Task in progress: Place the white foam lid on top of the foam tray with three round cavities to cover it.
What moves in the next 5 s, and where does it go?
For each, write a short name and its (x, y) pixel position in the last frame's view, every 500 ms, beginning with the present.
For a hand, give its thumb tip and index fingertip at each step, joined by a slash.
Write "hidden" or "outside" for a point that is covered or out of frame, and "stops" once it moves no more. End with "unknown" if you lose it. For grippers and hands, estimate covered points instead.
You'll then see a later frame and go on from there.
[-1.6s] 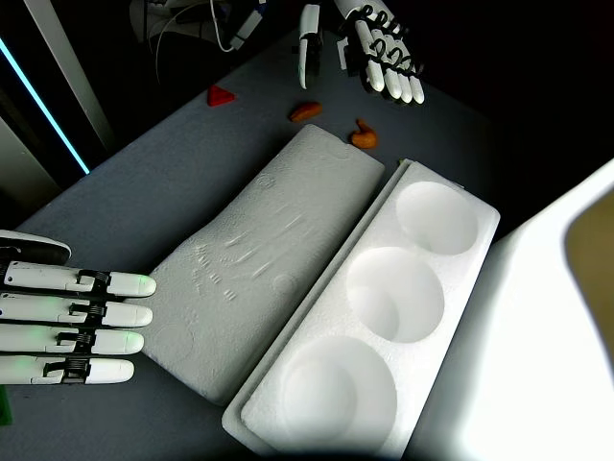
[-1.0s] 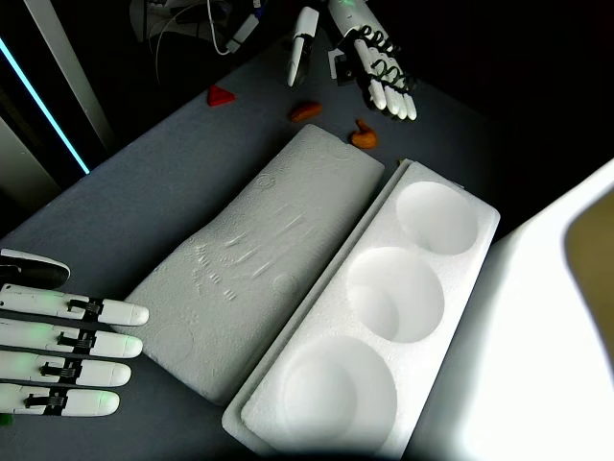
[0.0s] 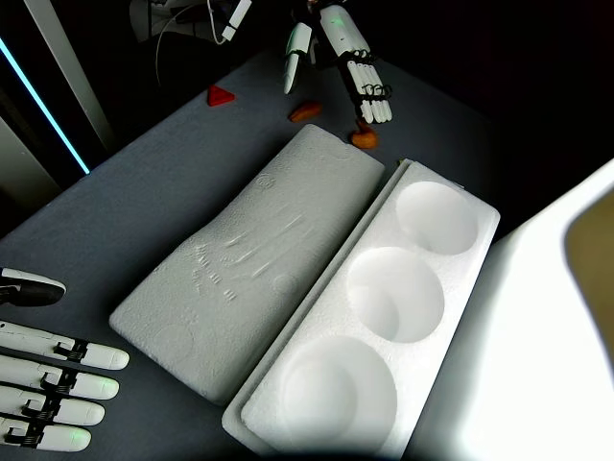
white foam lid: (252, 261) (252, 261) (252, 261) (252, 261) (251, 262) (252, 263) (250, 262) (232, 249) (218, 240) (253, 254) (303, 273)
left robot hand: (65, 289)/(129, 360) (73, 296)/(134, 370) (82, 303)/(139, 381) (91, 310)/(146, 390) (108, 312)/(160, 392) (122, 307)/(177, 391) (119, 305)/(175, 387) (90, 288)/(148, 376) (48, 270)/(108, 377) (70, 294)/(137, 426) (119, 326)/(182, 459)
right robot hand: (286, 93)/(369, 122) (283, 103)/(364, 132) (280, 113)/(359, 141) (278, 121)/(355, 149) (279, 123)/(355, 151) (282, 125)/(357, 153) (286, 129)/(358, 152) (280, 114)/(351, 135) (281, 87)/(361, 100) (310, 86)/(403, 88) (344, 99)/(447, 92)

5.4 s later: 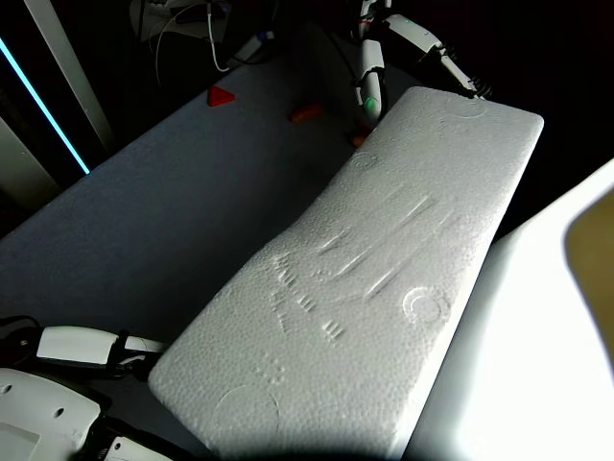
white foam lid: (352, 289) (375, 305) (381, 314) (383, 316) (383, 318) (382, 317) (386, 314) (384, 317) (381, 323) (377, 319) (373, 314)
left robot hand: (177, 352)/(221, 459) (209, 363)/(256, 459) (219, 370)/(265, 459) (223, 372)/(270, 459) (222, 377)/(270, 459) (221, 377)/(270, 459) (225, 376)/(275, 459) (225, 378)/(274, 459) (230, 387)/(275, 459) (223, 382)/(268, 459) (215, 378)/(262, 459)
right robot hand: (372, 121)/(483, 106) (390, 135)/(495, 130) (393, 144)/(496, 142) (388, 147)/(491, 144) (383, 147)/(486, 142) (384, 146)/(484, 140) (384, 144)/(483, 138) (381, 146)/(481, 139) (376, 145)/(477, 137) (374, 145)/(474, 136) (373, 145)/(471, 134)

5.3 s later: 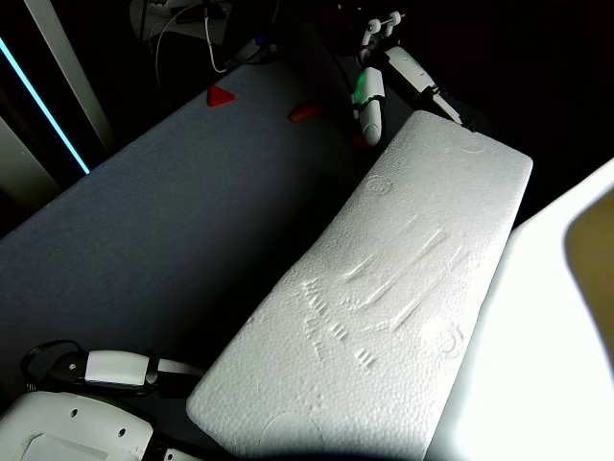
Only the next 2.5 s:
left robot hand: (211, 376)/(259, 459) (201, 380)/(249, 459) (186, 394)/(231, 459) (150, 396)/(190, 459) (117, 342)/(170, 402) (85, 276)/(156, 329)
right robot hand: (372, 145)/(469, 134) (370, 151)/(454, 137) (368, 153)/(448, 139) (358, 147)/(437, 132) (333, 120)/(415, 118) (305, 89)/(390, 105)

